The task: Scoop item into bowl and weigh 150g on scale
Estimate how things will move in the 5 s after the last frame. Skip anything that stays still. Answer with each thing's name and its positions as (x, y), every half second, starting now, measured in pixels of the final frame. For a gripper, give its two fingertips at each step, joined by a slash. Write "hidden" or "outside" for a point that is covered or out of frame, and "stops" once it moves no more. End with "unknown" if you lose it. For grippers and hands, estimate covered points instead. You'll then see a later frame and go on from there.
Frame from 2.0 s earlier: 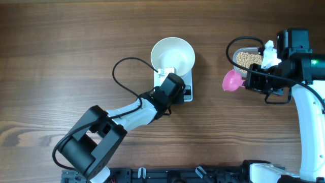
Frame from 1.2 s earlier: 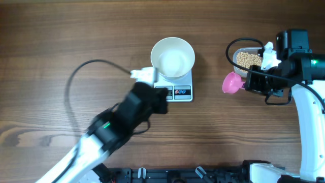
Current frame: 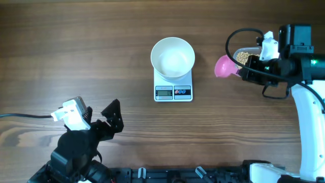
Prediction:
pink plastic scoop: (227, 68) (235, 46) (245, 29) (245, 33) (245, 34) (245, 34) (245, 35) (245, 35) (247, 28) (246, 23) (247, 15)
robot's right gripper: (241, 72)/(241, 72) (243, 55)/(244, 55) (257, 41)/(257, 41) (255, 43)/(256, 43) (255, 43)/(255, 43) (255, 43)/(255, 43) (255, 44)/(255, 44) (255, 44)/(255, 44) (257, 36)/(257, 36) (257, 36)/(257, 36) (260, 27)/(260, 27)

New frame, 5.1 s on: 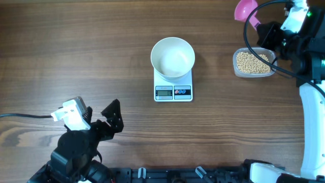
pink plastic scoop: (248, 13) (256, 24) (264, 35) (271, 43) (268, 40) (264, 42) stops
robot's left gripper: (92, 107)/(118, 100) (92, 107)/(118, 100) (92, 107)/(118, 100) (92, 107)/(118, 100) (105, 101)/(132, 101) (140, 65)/(169, 73) (135, 71)/(158, 77) (130, 82)/(157, 88) (137, 81)/(164, 86) (140, 78)/(167, 85) (138, 77)/(165, 84)
robot's right gripper: (259, 28)/(259, 28) (251, 56)/(251, 56) (255, 59)/(255, 59) (279, 52)/(280, 52) (274, 50)/(275, 50) (272, 52)/(273, 52) (272, 55)/(272, 55) (272, 53)/(272, 53) stops

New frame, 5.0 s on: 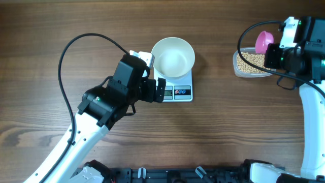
pink plastic scoop: (265, 44) (266, 44) (265, 46) (265, 47) (265, 51) (265, 60) (260, 62) (257, 62) (255, 62) (253, 62) (252, 62)
robot's right gripper: (273, 53)/(273, 53) (274, 54)/(274, 54) (273, 56)/(273, 56) (273, 56)/(273, 56) (273, 60)/(273, 60) (272, 65)/(272, 65) (265, 64)/(266, 64) (256, 66)/(257, 66) (252, 69)/(252, 69) (257, 68)/(257, 68) (260, 68)/(260, 68)

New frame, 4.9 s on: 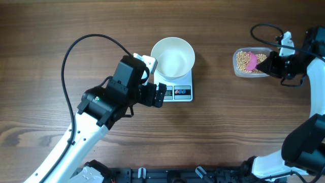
pink plastic scoop: (251, 62) (252, 62) (254, 62) (259, 62) (262, 61) (260, 58) (242, 52) (210, 45) (186, 52) (180, 54) (178, 53)
robot's right gripper: (259, 67)/(259, 68) (263, 67)/(263, 68) (266, 68)/(266, 68) (276, 70)/(276, 70) (281, 71)/(281, 71) (280, 70)/(280, 70) (262, 64)/(262, 64) (232, 54)/(233, 54) (200, 59)/(200, 59) (190, 56)/(190, 56) (195, 55)/(195, 55)

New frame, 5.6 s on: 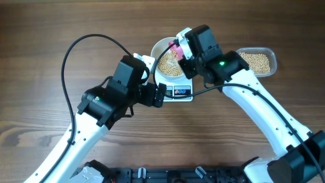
pink plastic scoop: (176, 51) (180, 51) (178, 47) (205, 41) (256, 42) (275, 48) (267, 56) (260, 60) (255, 62) stops
robot's right gripper: (188, 58)/(188, 58) (190, 56)/(190, 56) (189, 55)/(189, 55) (218, 50)/(218, 50) (272, 53)/(272, 53) (281, 57)/(281, 57) (274, 62)/(275, 62) (263, 66)/(263, 66) (254, 69)/(254, 69) (255, 69)/(255, 69) (260, 69)/(260, 69)

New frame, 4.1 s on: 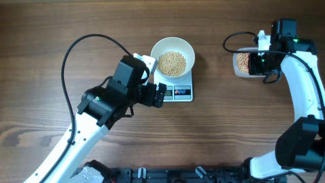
pink plastic scoop: (254, 62) (253, 62) (253, 63) (253, 63) (258, 62) (263, 59) (265, 60) (260, 50) (217, 47) (197, 51) (186, 44)
robot's right gripper: (252, 69)/(253, 69) (256, 69)/(257, 69) (261, 69)/(261, 69) (265, 71)/(265, 71) (274, 70)/(274, 70) (282, 70)/(282, 70) (284, 73)/(284, 73) (279, 67)/(279, 67) (239, 60)/(239, 60) (217, 59)/(217, 59) (204, 51)/(204, 51)

